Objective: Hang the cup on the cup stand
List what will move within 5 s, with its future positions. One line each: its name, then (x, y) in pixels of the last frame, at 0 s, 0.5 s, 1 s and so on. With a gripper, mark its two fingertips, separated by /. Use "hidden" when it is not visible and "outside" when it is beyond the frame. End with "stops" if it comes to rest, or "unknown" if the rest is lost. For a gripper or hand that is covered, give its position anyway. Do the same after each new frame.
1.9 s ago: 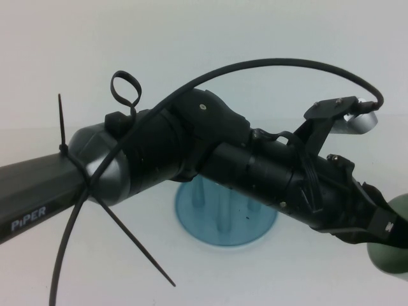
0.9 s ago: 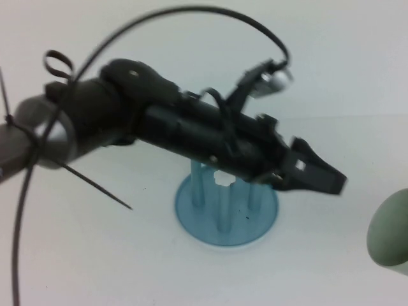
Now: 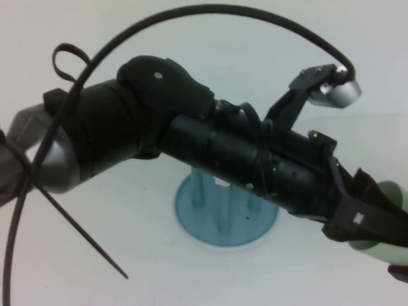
pale green cup: (391, 224) (390, 222) (378, 189) (366, 155) (354, 122) (377, 145) (400, 168) hidden hidden hidden hidden
robot's left gripper: (394, 219)/outside (407, 237)/outside (373, 197)/(373, 197) (345, 94)/(345, 93) (366, 121)/(366, 121) (407, 142)/outside outside outside outside outside outside
robot's right gripper: (390, 273)/(407, 218) (385, 269)/(401, 213) (392, 262)/outside (389, 258)/outside outside outside outside outside outside outside outside

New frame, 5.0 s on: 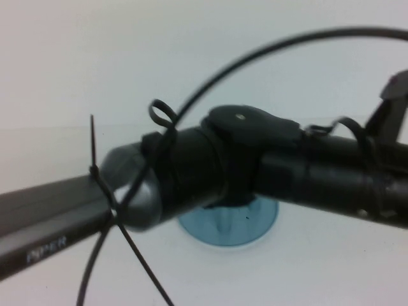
pale green cup: hidden hidden hidden (382, 96) (297, 88) (226, 87) (209, 112) (195, 128) (196, 150) (198, 167) (201, 165)
robot's left gripper: outside outside (190, 28)/(190, 28) outside outside outside outside (27, 302)/(27, 302) outside outside outside
robot's right gripper: outside outside outside (367, 71)/(403, 55) (271, 51)/(296, 33) (196, 94)/(215, 67) (187, 114)/(204, 86) (173, 127)/(190, 98) (174, 145)/(190, 119) (174, 152)/(194, 125) (169, 98)/(191, 74)

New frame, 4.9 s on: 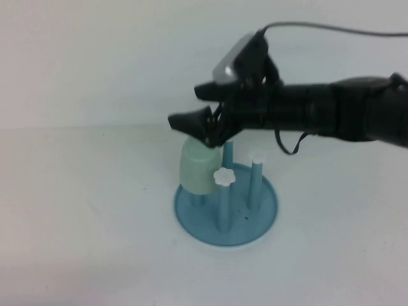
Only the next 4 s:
robot's right gripper: (169, 121)/(192, 94) (179, 22)/(180, 22) (184, 53)/(184, 53) (315, 55)/(315, 55) outside outside outside outside outside

